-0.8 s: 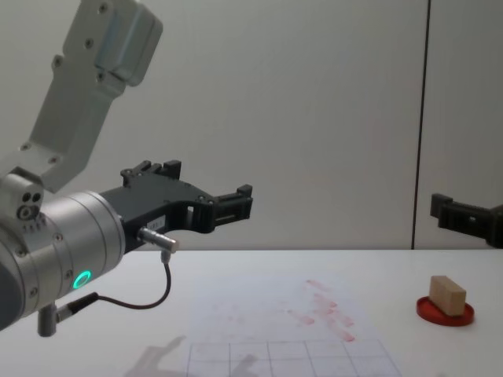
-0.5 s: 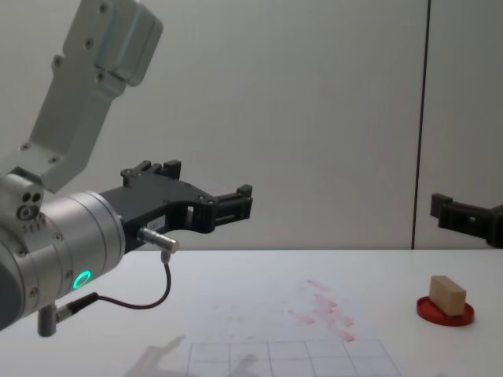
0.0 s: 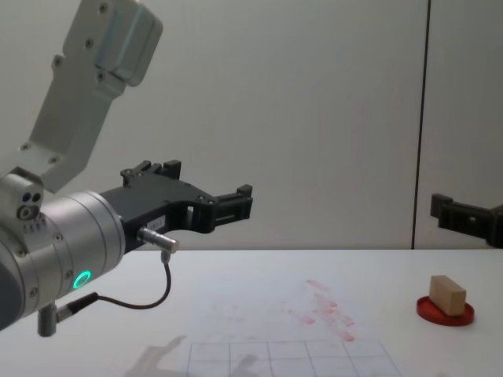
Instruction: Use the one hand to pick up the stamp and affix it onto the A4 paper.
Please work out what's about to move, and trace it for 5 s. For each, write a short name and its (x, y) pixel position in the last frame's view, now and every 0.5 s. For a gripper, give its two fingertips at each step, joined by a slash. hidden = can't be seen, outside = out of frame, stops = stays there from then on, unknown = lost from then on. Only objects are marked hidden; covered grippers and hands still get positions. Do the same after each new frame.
wooden block stamp: (447, 295) (447, 295) (447, 295) (447, 295) (447, 295) (447, 295) (448, 296) (451, 299) (430, 267) (404, 226) (345, 247)
robot's right gripper: (430, 206)/(499, 194) (427, 210)/(496, 198) (417, 220)/(485, 209) (415, 238)/(479, 229) (413, 263)/(473, 256) (416, 279)/(454, 275) (428, 285)/(442, 284) (433, 295)/(446, 293) (426, 279)/(440, 277) (383, 214)/(397, 212) (319, 225)/(332, 222)

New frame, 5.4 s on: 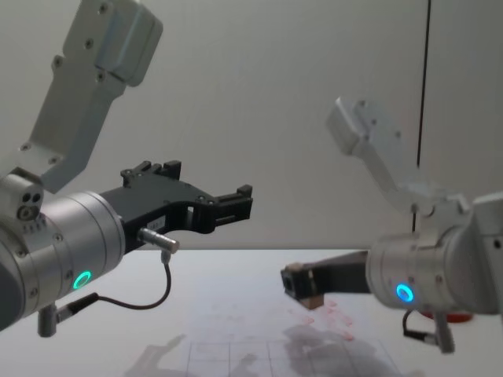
wooden block stamp: (303, 287) (299, 324) (301, 335) (305, 331) (310, 295) (348, 222) (420, 204) (457, 259) (454, 283) (453, 293) (453, 293)
robot's right gripper: (283, 277)/(296, 273) (277, 319)/(290, 314) (281, 337)/(294, 331) (287, 348)/(300, 342) (290, 293)/(303, 287) (324, 188)/(338, 184) (400, 202)/(414, 198) (435, 254)/(449, 251) (433, 277)/(448, 274) (418, 277)/(459, 269) (418, 233)/(476, 220)

